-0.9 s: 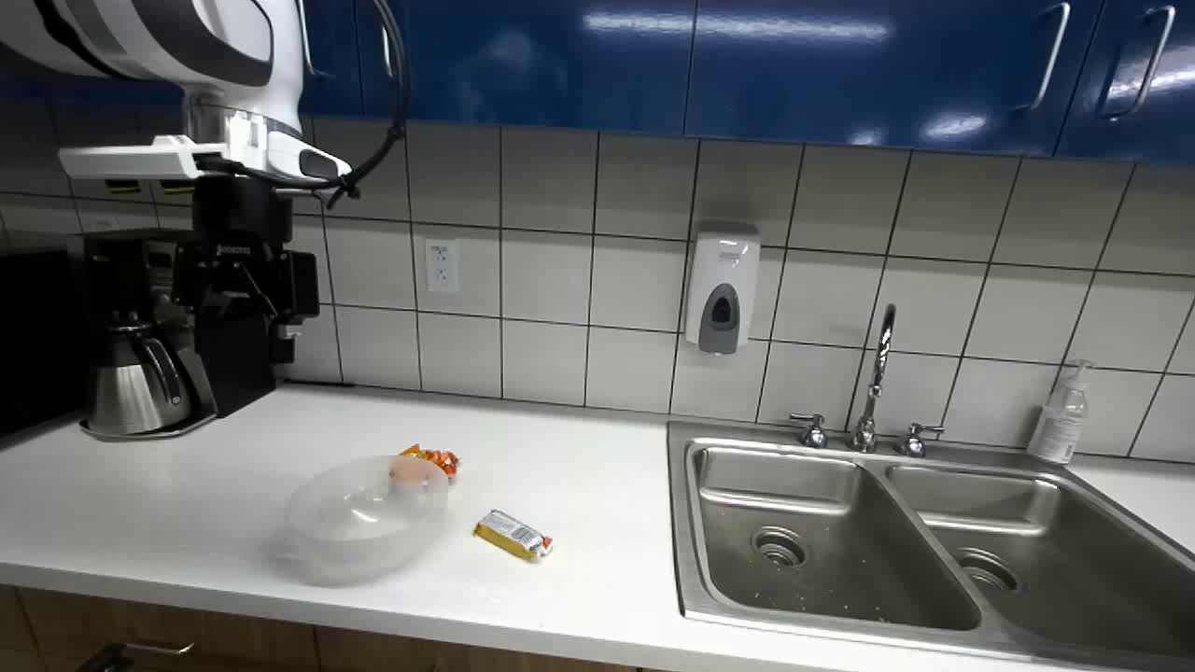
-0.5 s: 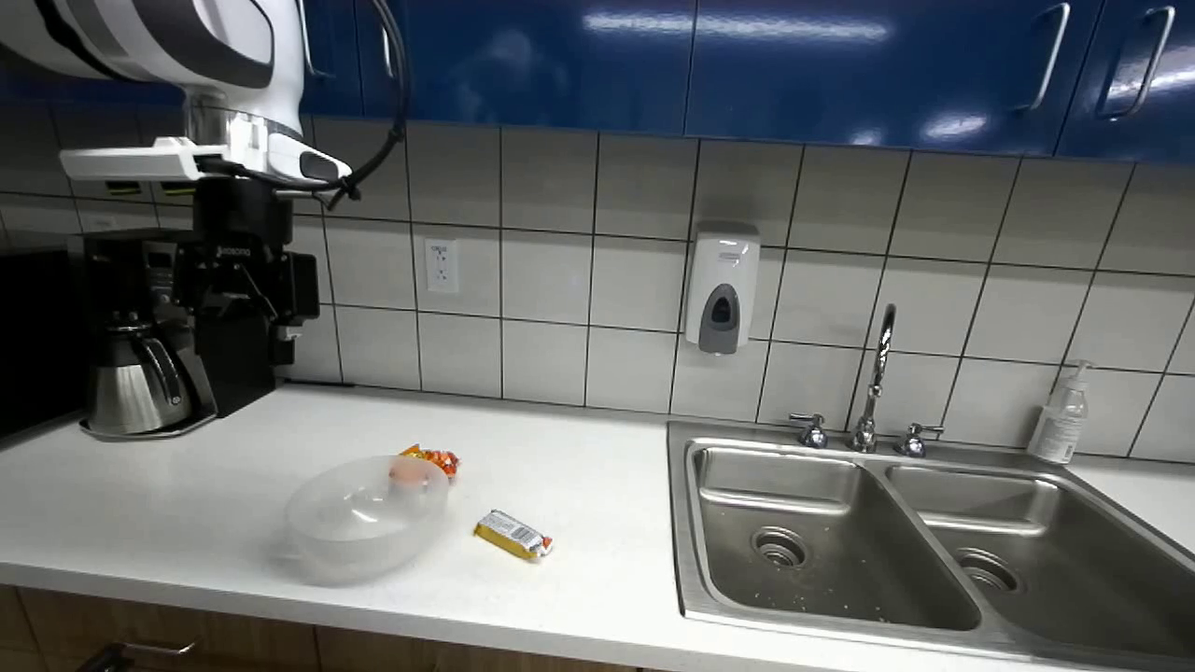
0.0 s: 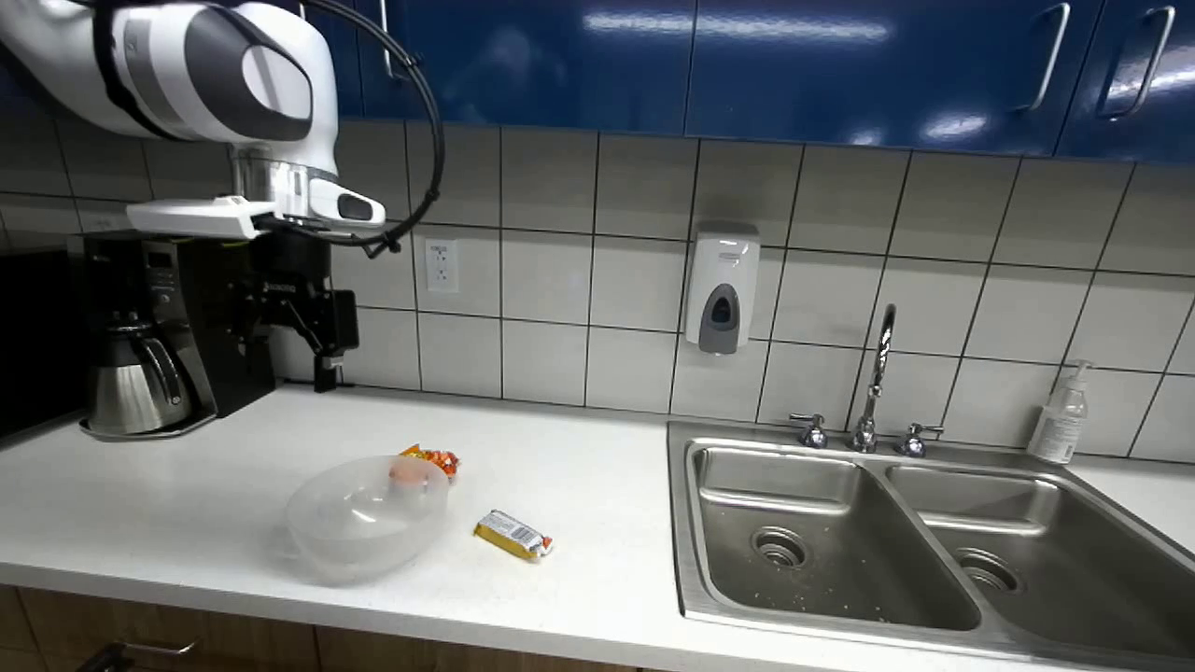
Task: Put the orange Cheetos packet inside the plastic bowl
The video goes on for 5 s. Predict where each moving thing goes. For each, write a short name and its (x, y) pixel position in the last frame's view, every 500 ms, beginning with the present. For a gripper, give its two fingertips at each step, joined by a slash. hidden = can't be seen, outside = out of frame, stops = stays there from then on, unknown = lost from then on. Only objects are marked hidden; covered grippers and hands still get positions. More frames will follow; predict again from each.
orange Cheetos packet: (424, 469) (424, 469) (424, 469) (424, 469) (424, 469) (424, 469) (424, 469) (424, 470) (429, 460) (434, 449) (436, 441)
gripper: (326, 389)/(259, 379) (376, 429)/(318, 418) (403, 443)/(354, 430) (419, 453)/(376, 441) (433, 452)/(394, 441) (444, 452)/(407, 442) (443, 458)/(406, 448) (437, 461)/(412, 455) (430, 460)/(427, 460) (430, 458)/(430, 458) (444, 428)/(444, 427)

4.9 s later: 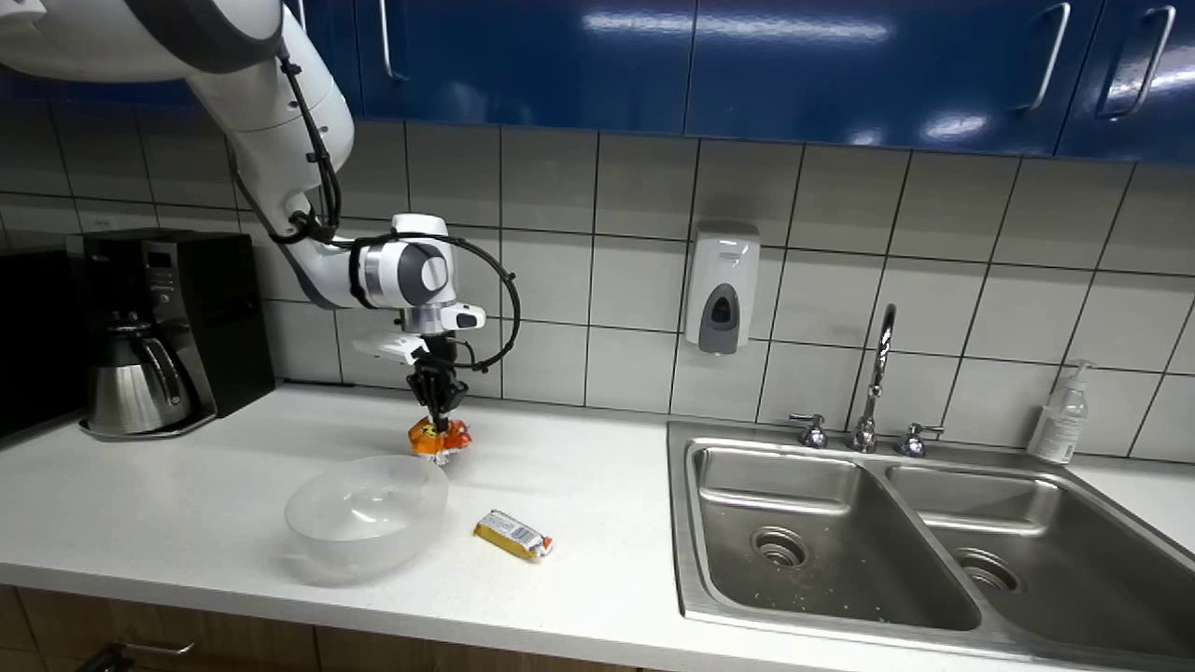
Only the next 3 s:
orange Cheetos packet: (439, 441) (421, 444) (403, 447) (386, 453) (373, 495) (362, 528) (362, 528)
gripper: (443, 432)/(442, 432) (442, 415)/(442, 415) (423, 420)/(423, 420) (390, 440)/(389, 439) (372, 467)/(372, 467) (380, 475)/(355, 472) (365, 475)/(304, 472)

